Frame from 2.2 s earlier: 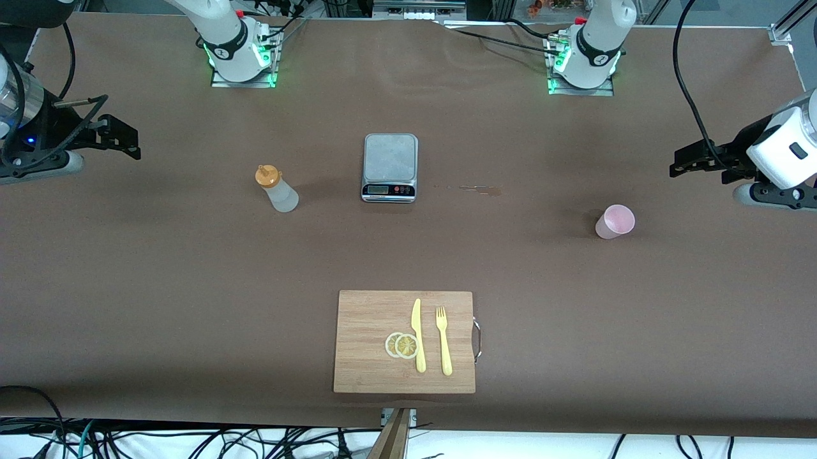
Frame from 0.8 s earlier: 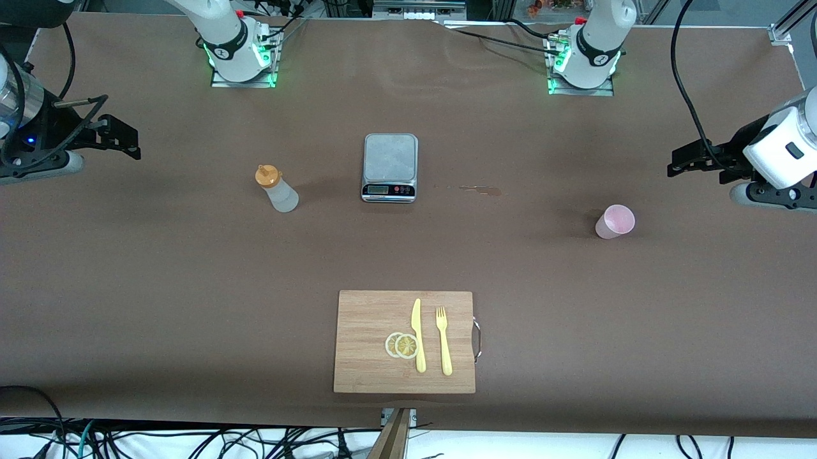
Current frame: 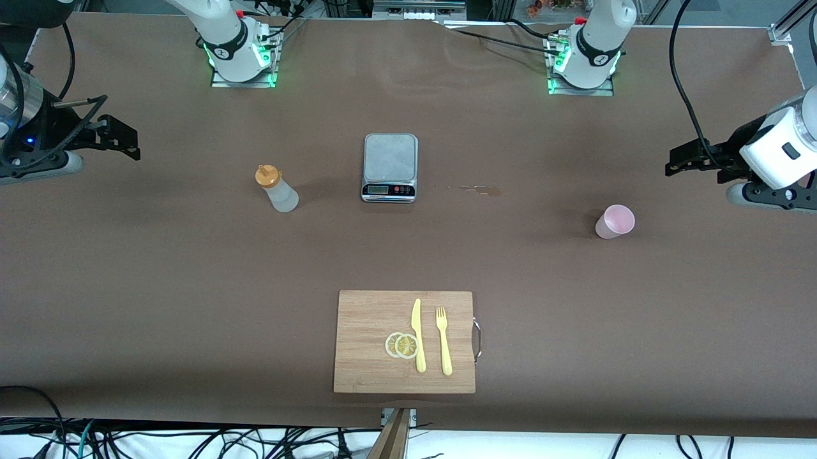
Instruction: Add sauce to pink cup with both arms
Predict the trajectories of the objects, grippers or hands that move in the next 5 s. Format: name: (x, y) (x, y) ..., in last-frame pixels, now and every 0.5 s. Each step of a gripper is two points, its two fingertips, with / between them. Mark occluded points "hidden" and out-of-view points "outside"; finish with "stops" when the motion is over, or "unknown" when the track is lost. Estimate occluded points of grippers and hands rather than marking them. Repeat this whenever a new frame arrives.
pink cup: (615, 222) (615, 222) (615, 222) (615, 222) (615, 222) (615, 222) (615, 222) (615, 222) (614, 223) (579, 229) (491, 198)
robot's left gripper: (668, 171)/(716, 177) (670, 174)/(717, 179) (662, 178)/(708, 183) (636, 210)/(678, 214) (633, 223)/(670, 231) (625, 223)/(659, 229) (621, 222)/(653, 228) (618, 223)/(639, 227) (624, 226)/(625, 226) (594, 234)/(595, 234) (501, 201)/(502, 201)
robot's right gripper: (83, 164)/(135, 156) (83, 164)/(135, 156) (81, 165)/(134, 157) (81, 166)/(134, 158) (79, 166)/(131, 158) (79, 166)/(132, 158) (134, 165)/(179, 154) (149, 182)/(174, 142) (144, 192)/(154, 147) (173, 194)/(171, 152) (211, 209)/(203, 173)

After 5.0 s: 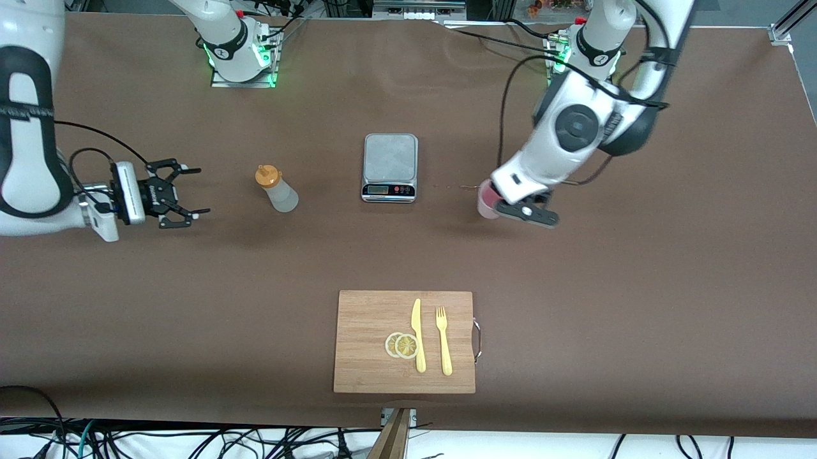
pink cup: (494, 199) (430, 170) (392, 156) stops
sauce bottle with orange cap: (277, 189) (277, 189) (277, 189) (277, 189) (280, 188) (285, 189) (288, 195) (304, 190) (341, 170) (337, 158) (338, 145)
robot's left gripper: (504, 202)/(505, 203) (435, 169)/(436, 169) (403, 160)/(403, 160) (393, 155)/(397, 155) (397, 164)/(428, 166) (454, 174)/(497, 176) (589, 189)/(633, 191) (662, 179)/(708, 185) (689, 172)/(737, 180) stops
robot's right gripper: (209, 208)/(201, 172) (246, 212)/(236, 181) (263, 205)/(254, 175) (285, 204)/(277, 173) (295, 201)/(288, 170) (301, 197)/(297, 174) (308, 195)/(307, 187) (324, 201)/(323, 194) (352, 183)/(350, 176) (349, 168)/(349, 160) (344, 158)/(345, 151)

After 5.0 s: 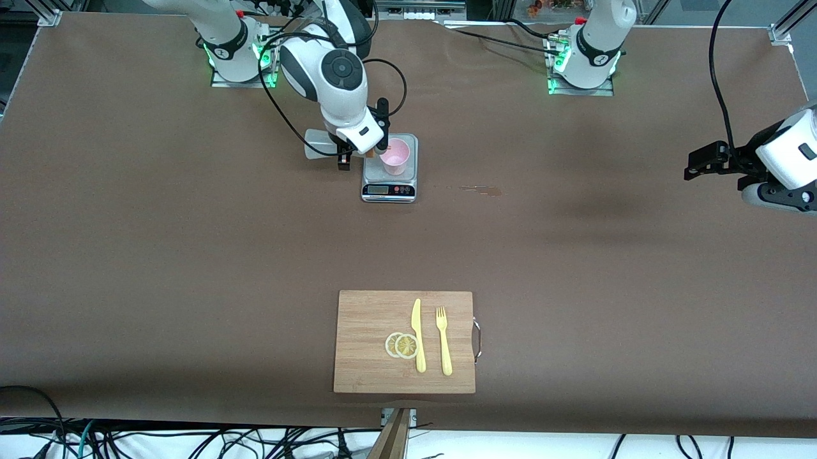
sauce bottle with orange cap: (338, 145) (337, 139) (339, 138) (335, 140) (331, 142) (304, 156) (271, 171) (239, 186) (223, 188) (217, 184) (216, 184)
robot's right gripper: (345, 158)/(345, 151) (339, 153)/(339, 146) (340, 152)/(340, 145) (338, 151)/(339, 144) (334, 155)/(335, 148) (311, 161)/(313, 153) (281, 179)/(280, 170) (255, 192)/(253, 183) (236, 185)/(233, 178) (234, 182)/(227, 166) (230, 193)/(218, 164)

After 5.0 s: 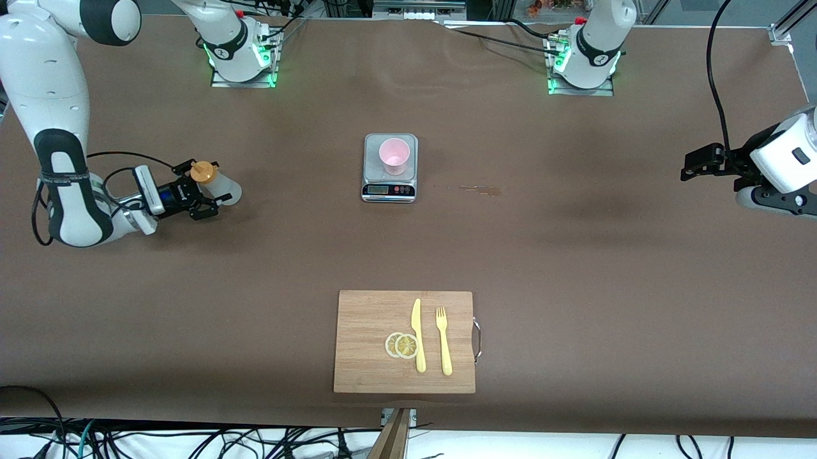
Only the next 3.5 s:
robot's right gripper: (231, 193)/(218, 164) (204, 194)/(190, 165) (164, 196)/(147, 165) (132, 198)/(127, 156) (115, 181)/(137, 141) (118, 155)/(159, 128) (94, 150)/(144, 130) (80, 140)/(134, 129)

